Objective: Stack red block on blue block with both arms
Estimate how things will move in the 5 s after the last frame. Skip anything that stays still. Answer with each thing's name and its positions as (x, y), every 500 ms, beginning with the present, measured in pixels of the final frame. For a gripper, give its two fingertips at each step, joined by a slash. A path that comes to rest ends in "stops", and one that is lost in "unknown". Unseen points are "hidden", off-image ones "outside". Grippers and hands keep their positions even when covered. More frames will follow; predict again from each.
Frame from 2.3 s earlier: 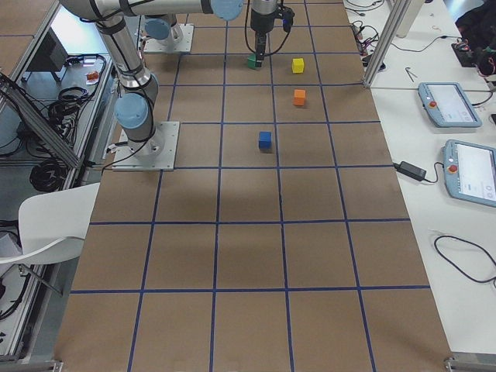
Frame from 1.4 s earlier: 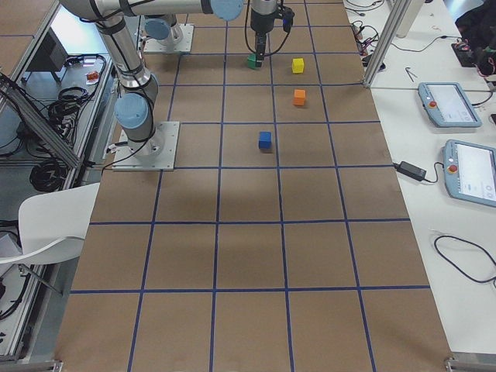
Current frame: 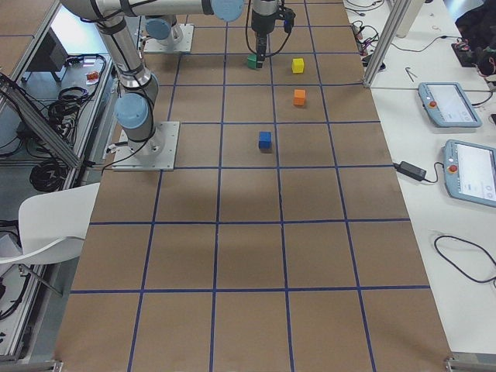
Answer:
red block: hidden hidden hidden hidden hidden hidden hidden hidden (271, 49) (273, 60) (275, 74)
robot's left gripper: outside outside outside (257, 6)/(258, 15) (256, 22)/(257, 31) (257, 28)/(257, 34) (262, 23)/(262, 29) (267, 23)/(269, 28) (267, 43)/(269, 49) (269, 63)/(270, 69) (272, 74)/(274, 81)

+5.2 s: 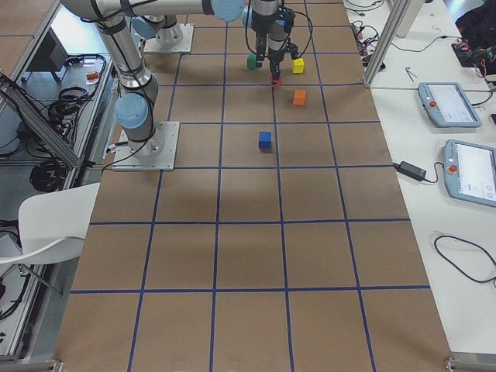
robot's left gripper: (272, 77)/(274, 83) (275, 66)/(279, 77) (281, 23)/(284, 33) outside outside outside stops
robot's right gripper: (259, 51)/(259, 67) (260, 56)/(260, 71) (268, 58)/(268, 73) (282, 58)/(284, 72) (282, 60)/(284, 73) (276, 66)/(280, 78) (273, 71)/(277, 83) (271, 70)/(274, 83) (270, 73)/(273, 84) (271, 75)/(273, 83) (276, 69)/(278, 76)

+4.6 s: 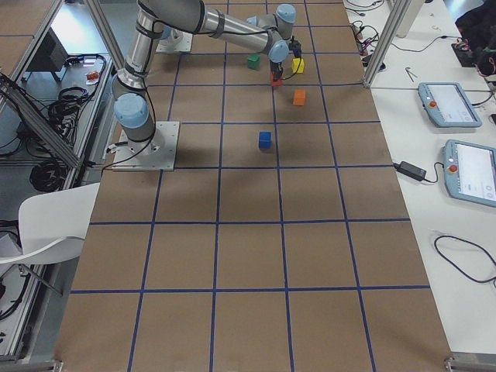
red block: (276, 79) (277, 88) (279, 98) (277, 109) (273, 121) (268, 132) stops
robot's right gripper: (272, 74)/(275, 81) (278, 68)/(279, 76) (279, 82)/(279, 90) (274, 108)/(275, 117) (268, 124)/(268, 133) (266, 125)/(266, 135) (263, 125)/(264, 134) (263, 125)/(263, 134) (263, 125)/(263, 135) (263, 122)/(264, 135) (265, 104)/(266, 121)

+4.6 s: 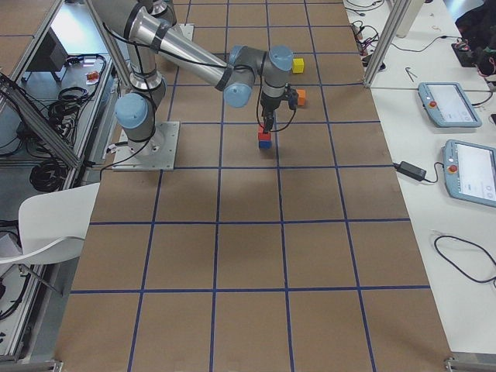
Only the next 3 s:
robot's right gripper: (264, 118)/(265, 134) (266, 95)/(267, 112) (266, 59)/(267, 74) (262, 50)/(263, 64) stops

